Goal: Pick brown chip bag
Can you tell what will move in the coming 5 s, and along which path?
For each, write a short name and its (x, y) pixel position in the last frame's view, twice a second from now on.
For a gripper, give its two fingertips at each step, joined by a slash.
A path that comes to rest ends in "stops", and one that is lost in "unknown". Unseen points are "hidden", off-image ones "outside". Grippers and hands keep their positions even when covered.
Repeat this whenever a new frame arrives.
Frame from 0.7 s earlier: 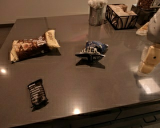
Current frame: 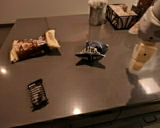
robot gripper: (133, 72)/(129, 32) (113, 66)/(111, 30) (92, 61)/(92, 29) (77, 59)/(79, 28) (63, 57)/(66, 27) (52, 55)/(56, 27) (42, 54)/(48, 27) (41, 54)/(46, 31) (41, 52)/(45, 37) (41, 48)/(44, 41) (40, 42)/(43, 38)

